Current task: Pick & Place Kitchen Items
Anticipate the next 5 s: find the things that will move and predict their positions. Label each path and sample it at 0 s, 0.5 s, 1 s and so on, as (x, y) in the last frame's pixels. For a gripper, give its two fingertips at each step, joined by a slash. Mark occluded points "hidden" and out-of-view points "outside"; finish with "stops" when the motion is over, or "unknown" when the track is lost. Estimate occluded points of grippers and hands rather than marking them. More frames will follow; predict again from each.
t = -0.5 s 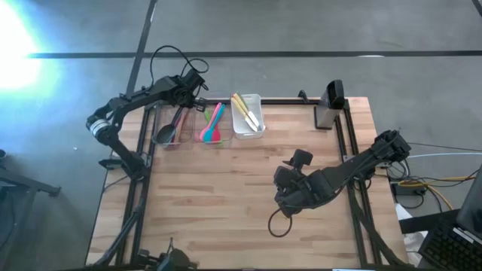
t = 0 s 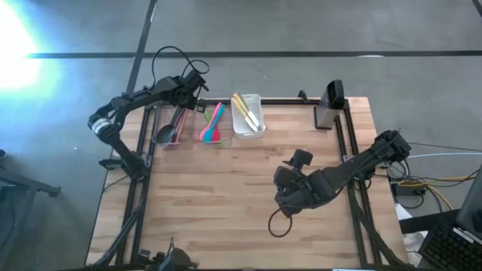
robot's left gripper: (185, 102)/(189, 104) (182, 93)/(187, 94) (199, 103)/(201, 105) (210, 150)/(210, 154) (199, 176)/(199, 176) (195, 173)/(195, 173) (196, 170)/(196, 170) (197, 163)/(197, 164) (195, 162)/(195, 164) (191, 159)/(191, 160) (191, 159)/(191, 160)
robot's right gripper: (278, 175)/(283, 162) (278, 173)/(284, 161) (279, 171)/(284, 159) (277, 175)/(278, 173) (289, 180)/(289, 180) (291, 176)/(291, 175) (291, 169)/(291, 168) (291, 160)/(291, 160) (294, 159)/(294, 159) (301, 156)/(301, 156) (305, 152)/(305, 152)

